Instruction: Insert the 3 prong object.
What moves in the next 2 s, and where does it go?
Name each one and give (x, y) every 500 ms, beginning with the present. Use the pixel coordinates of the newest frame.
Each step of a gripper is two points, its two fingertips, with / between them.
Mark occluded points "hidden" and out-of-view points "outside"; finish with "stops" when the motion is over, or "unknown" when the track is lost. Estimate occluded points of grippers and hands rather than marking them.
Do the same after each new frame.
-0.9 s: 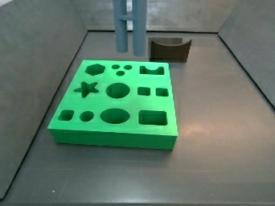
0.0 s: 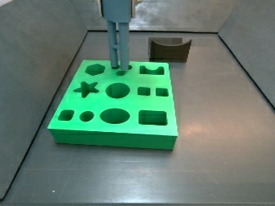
blue three-prong peg: (118, 29) (118, 31) (119, 32) (119, 34) (122, 48)
robot gripper: (101, 16)/(134, 18) (102, 17)/(133, 19) (104, 17)/(133, 21) (105, 18)/(132, 23) (109, 32)/(134, 39)

